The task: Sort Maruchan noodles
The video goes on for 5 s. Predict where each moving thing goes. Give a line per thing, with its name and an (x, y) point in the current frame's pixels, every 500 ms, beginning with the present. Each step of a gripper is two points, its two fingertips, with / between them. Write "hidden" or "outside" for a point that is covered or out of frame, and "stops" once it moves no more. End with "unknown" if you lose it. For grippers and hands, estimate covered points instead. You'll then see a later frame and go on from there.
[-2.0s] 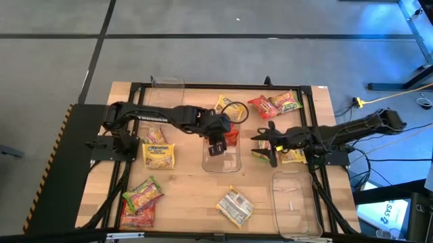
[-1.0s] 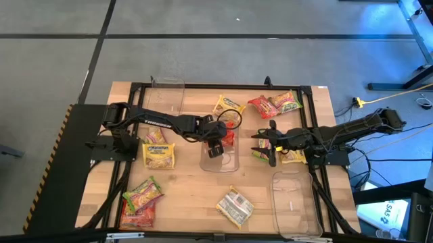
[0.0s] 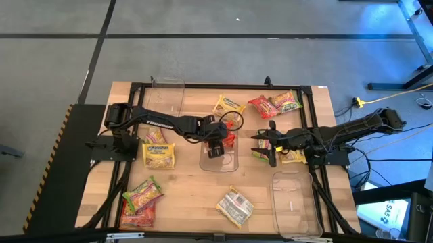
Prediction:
red noodle packet: (264, 107) (264, 107) (264, 107) (264, 107) (264, 107) (264, 107) (264, 107) (263, 108) (261, 110) (257, 119) (250, 137)
robot's left gripper: (219, 135)/(221, 141) (221, 130)/(223, 138) (222, 126)/(224, 135) (222, 138)/(222, 147) (217, 140)/(217, 148) stops
robot's right gripper: (251, 149)/(251, 139) (251, 149)/(251, 139) (251, 148)/(251, 139) (250, 142)/(251, 132) (250, 116)/(257, 106) (253, 110)/(261, 101) (258, 112)/(266, 103) (261, 109)/(264, 106) (261, 109)/(262, 107) (259, 122)/(260, 121) (255, 139)/(255, 137)

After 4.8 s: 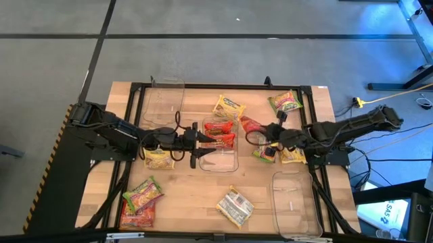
red noodle packet: (254, 128) (245, 150) (241, 156) (239, 158) (238, 159) (237, 160) (237, 159) (237, 153) (239, 146) (240, 142) (240, 142)
robot's left gripper: (217, 142)/(217, 149) (217, 141)/(217, 149) (218, 143)/(217, 148) (221, 144)/(221, 150) (230, 151)/(230, 156) (233, 155)/(233, 159) (233, 153)/(233, 157) (232, 147)/(232, 151) (232, 139)/(231, 144) stops
robot's right gripper: (257, 131)/(258, 129) (250, 152)/(250, 150) (244, 159)/(243, 158) (241, 160)/(241, 160) (238, 159)/(238, 159) (237, 163)/(237, 162) (238, 162)/(238, 159) (250, 154)/(252, 149) (263, 148)/(266, 140) (269, 148)/(273, 139) (257, 153)/(261, 141)

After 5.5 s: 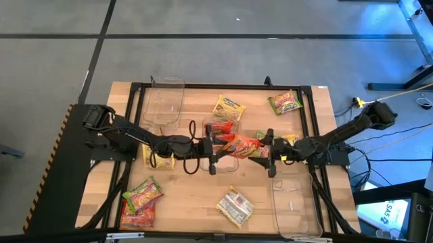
red noodle packet: (241, 146) (240, 145) (239, 144) (239, 143) (241, 140) (230, 141) (225, 142) (223, 143) stops
robot's left gripper: (234, 144)/(235, 152) (234, 143)/(235, 150) (234, 142)/(235, 150) (234, 143)/(235, 150) (222, 139)/(224, 146) (205, 152)/(207, 158) (200, 158)/(202, 164) stops
robot's right gripper: (248, 158)/(247, 146) (246, 152)/(245, 139) (243, 151)/(242, 138) (236, 151)/(236, 143) (236, 146)/(237, 139) (229, 147)/(229, 140) (224, 145)/(224, 139) (226, 149)/(226, 143) (224, 149)/(224, 143) (223, 154)/(223, 143) (220, 147)/(221, 135)

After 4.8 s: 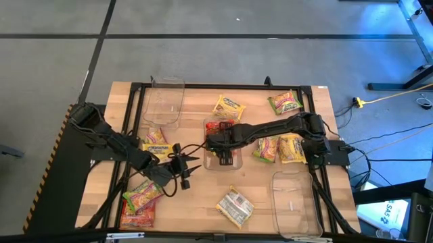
red noodle packet: (138, 213) (138, 213) (138, 213) (138, 213) (138, 213) (138, 213) (143, 211) (154, 208) (173, 204) (192, 200) (203, 198)
green and pink noodle packet: (143, 194) (143, 194) (143, 194) (143, 194) (143, 194) (143, 194) (145, 193) (148, 191) (153, 189) (158, 186) (161, 185)
robot's left gripper: (200, 159)/(202, 165) (200, 159)/(202, 166) (200, 159)/(202, 166) (205, 162)/(206, 168) (203, 192)/(204, 199) (153, 226)/(158, 229) (135, 216)/(140, 219) (155, 217)/(159, 221) (184, 211)/(185, 217) (202, 202)/(203, 208) (195, 207)/(196, 214)
robot's right gripper: (221, 149)/(221, 137) (220, 143)/(221, 131) (221, 144)/(221, 132) (240, 154)/(241, 140) (248, 188)/(245, 174) (248, 212)/(243, 197) (245, 218)/(241, 204) (245, 218)/(241, 203) (245, 218)/(241, 203) (234, 204)/(234, 190) (216, 193)/(220, 182)

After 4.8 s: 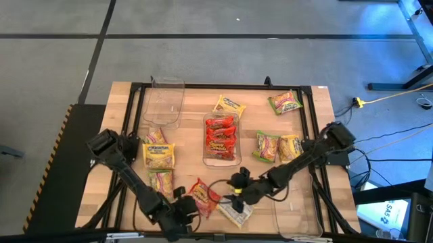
red noodle packet: (203, 198) (203, 198) (202, 198) (203, 198) (203, 198) (202, 199) (203, 200) (205, 199) (214, 187) (228, 155) (225, 154)
robot's left gripper: (197, 207)/(198, 213) (196, 206)/(197, 212) (197, 205)/(198, 211) (197, 205)/(199, 211) (198, 204)/(199, 210) (199, 204)/(200, 210) (203, 203)/(204, 210) (201, 208)/(202, 214) (203, 208)/(205, 215) (207, 202)/(209, 209) (208, 201)/(210, 208)
robot's right gripper: (223, 196)/(226, 185) (212, 195)/(216, 185) (210, 200)/(212, 190) (209, 195)/(213, 185) (210, 195)/(214, 186) (205, 206)/(207, 196) (205, 204)/(206, 196) (205, 203)/(206, 199) (215, 195)/(215, 190) (227, 149)/(228, 143) (222, 152)/(222, 147)

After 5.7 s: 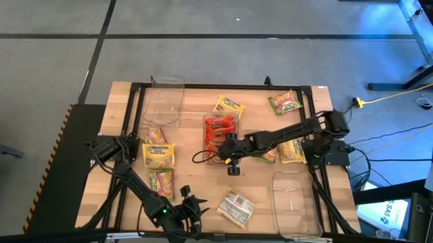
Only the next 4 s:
robot's left gripper: (208, 201)/(210, 208) (208, 201)/(210, 208) (209, 201)/(211, 207) (229, 210)/(229, 216) (224, 209)/(224, 215) (220, 210)/(221, 216) (219, 201)/(220, 207) (220, 200)/(221, 206) (220, 212)/(220, 218)
robot's right gripper: (221, 159)/(221, 155) (221, 162)/(221, 152) (240, 166)/(240, 154) (257, 200)/(255, 187) (249, 210)/(248, 198) (238, 189)/(238, 178) (254, 216)/(252, 204) (246, 208)/(246, 196) (231, 209)/(232, 196)

